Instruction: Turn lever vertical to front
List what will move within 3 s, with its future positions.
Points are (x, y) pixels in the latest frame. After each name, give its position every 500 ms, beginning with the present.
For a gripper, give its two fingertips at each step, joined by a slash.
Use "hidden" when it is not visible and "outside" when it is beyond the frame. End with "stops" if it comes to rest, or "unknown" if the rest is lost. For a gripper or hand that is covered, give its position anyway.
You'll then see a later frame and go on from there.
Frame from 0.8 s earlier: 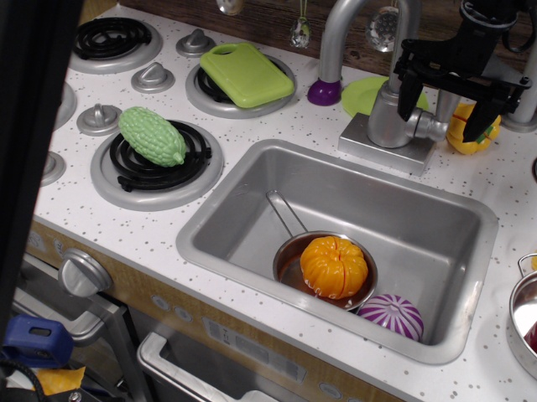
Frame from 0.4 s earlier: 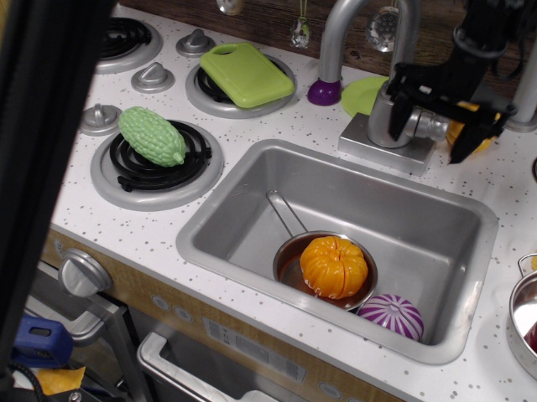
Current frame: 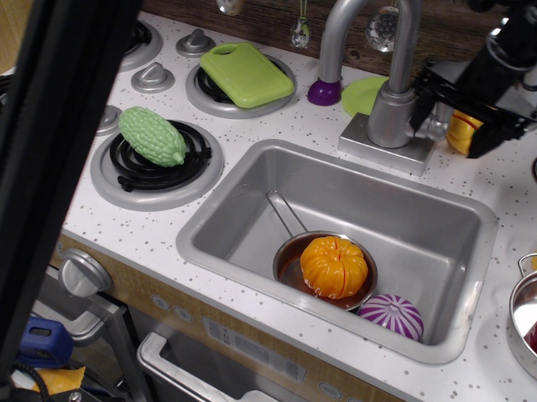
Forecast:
silver faucet lever: (444, 109) (444, 109) (444, 109) (443, 111) (440, 119) (436, 128) (432, 140)
black robot gripper: (415, 132)/(471, 157) (423, 115)/(480, 141) (429, 87)/(483, 115) (433, 83)/(479, 107) (428, 102)/(467, 121) (424, 122)/(455, 135) (415, 144)/(445, 154)

